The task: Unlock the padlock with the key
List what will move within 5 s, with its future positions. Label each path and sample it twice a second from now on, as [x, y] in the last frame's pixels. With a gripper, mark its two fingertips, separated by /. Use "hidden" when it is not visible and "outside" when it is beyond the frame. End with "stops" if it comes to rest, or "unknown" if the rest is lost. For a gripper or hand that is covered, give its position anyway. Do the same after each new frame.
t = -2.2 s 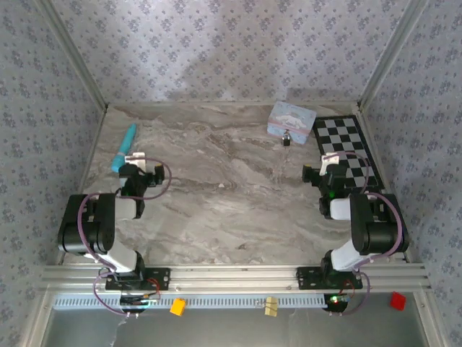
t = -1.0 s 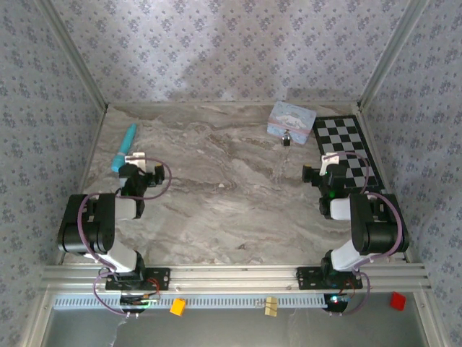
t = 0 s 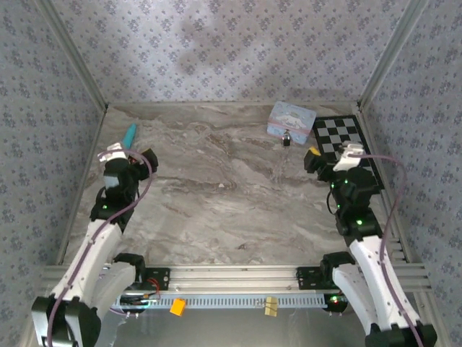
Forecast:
small metal key: [242, 247] [242, 247] [242, 247] [242, 247] [242, 247] hidden hidden hidden [232, 181] stops
robot's left gripper: [122, 163]/[147, 152] [153, 198]/[172, 189] [168, 201]/[189, 200] [166, 198]/[187, 198] [165, 197]/[187, 197] [165, 198]/[187, 197] [192, 194]/[211, 197] [212, 188]/[224, 183] [229, 191]/[232, 175] [232, 185]/[232, 170] [227, 180]/[228, 167]
robot's right gripper: [313, 148]/[341, 151] [300, 178]/[325, 185] [257, 223]/[280, 218] [236, 241]/[252, 235] [242, 246]/[246, 244] [243, 239]/[244, 239] [248, 205]/[248, 205] [250, 187]/[250, 187] [235, 175]/[235, 175] [233, 176]/[233, 176] [235, 180]/[235, 180]

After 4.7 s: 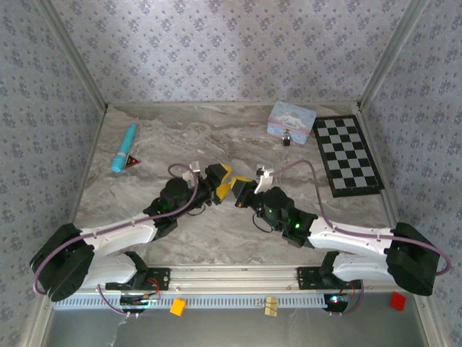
small metal key: [230, 184] [230, 185] [226, 184] [228, 184] [228, 186] [228, 185] [228, 182] [233, 176] [238, 170] [241, 168] [242, 169]
robot's left gripper: [229, 184]/[230, 169] [225, 181]/[227, 166] [226, 183]/[228, 168] [226, 181]/[227, 168] [225, 179]/[226, 172] [225, 179]/[226, 174] [226, 176]/[226, 176] [213, 159]/[213, 159] [237, 159]/[237, 159] [241, 162]/[241, 162] [241, 162]/[241, 162]
robot's right gripper: [234, 179]/[234, 179] [235, 180]/[235, 180] [230, 178]/[230, 178] [231, 180]/[232, 180] [232, 181]/[233, 181] [232, 181]/[233, 181] [233, 182]/[233, 182] [232, 178]/[243, 177] [236, 176]/[241, 170] [242, 172]/[244, 169] [241, 172]/[242, 171]

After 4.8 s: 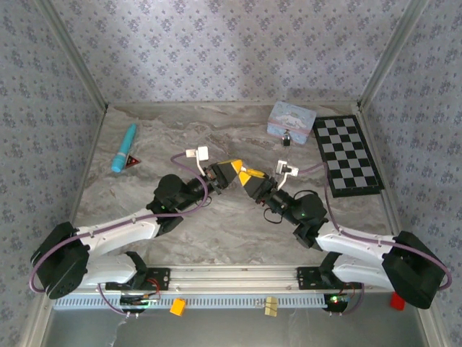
small metal key: [243, 169] [242, 169] [241, 168] [242, 167] [245, 167] [263, 171] [291, 184] [303, 192] [303, 195] stops
robot's left gripper: [241, 162]/[241, 162] [241, 162]/[241, 162] [241, 161]/[241, 161] [242, 161]/[242, 161] [242, 160]/[242, 160] [223, 167]/[237, 167] [232, 144]/[255, 142] [261, 135]/[278, 135] [275, 139]/[287, 139] [281, 139]/[291, 138] [285, 141]/[290, 140]
robot's right gripper: [241, 173]/[242, 171] [242, 171]/[243, 170] [244, 170]/[244, 170] [243, 170]/[244, 169] [244, 169]/[244, 169] [264, 167]/[264, 167] [297, 191]/[297, 191] [306, 198]/[306, 198] [305, 200]/[305, 201] stops

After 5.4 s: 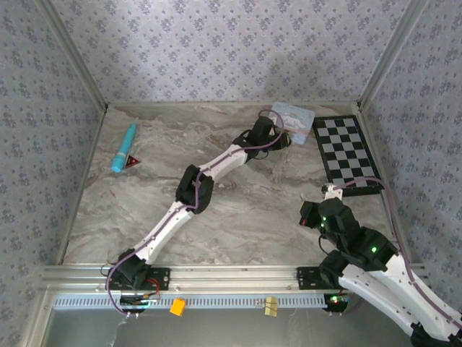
small metal key: [302, 198] [293, 197] [276, 193] [267, 199] [259, 206] [253, 209] [253, 208] [255, 207] [254, 207] [253, 213] [246, 211]
light blue tin box: [290, 123] [267, 148] [224, 171] [224, 176] [224, 182] [224, 185] [224, 185] [225, 184] [223, 183] [224, 184] [227, 181]
robot's left gripper: [284, 141]/[285, 141] [251, 163]/[252, 163] [219, 193]/[220, 193] [226, 204]/[227, 204] [227, 208]/[228, 207] [223, 209]/[228, 209] [220, 210]/[229, 209] [224, 206]/[233, 205] [226, 205]/[230, 205] [224, 206]/[227, 205] [234, 203]/[236, 201]
robot's right gripper: [304, 204]/[304, 204] [295, 202]/[295, 202] [276, 198]/[276, 198] [269, 200]/[269, 200] [256, 215]/[257, 215] [256, 213]/[256, 213] [256, 212]/[256, 212] [257, 211]/[257, 211] [257, 211]/[257, 211] [254, 215]/[254, 215] [249, 214]/[249, 214]

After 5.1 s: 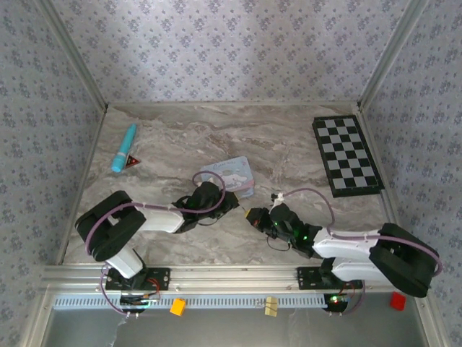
small metal key: [244, 210] [242, 207] [247, 206] [245, 204] [241, 205] [236, 209] [234, 209] stops
robot's left gripper: [236, 201]/[237, 199] [239, 196]/[240, 194] [240, 196]/[241, 194] [239, 196]/[240, 194] [235, 196]/[236, 194] [231, 196]/[232, 194] [231, 195]/[232, 194] [231, 197]/[232, 195] stops
robot's right gripper: [247, 213]/[247, 214] [244, 211]/[244, 211] [251, 209]/[251, 209] [247, 206]/[247, 206] [243, 209]/[244, 209] [239, 214]/[239, 214] [236, 213]/[236, 213] stops

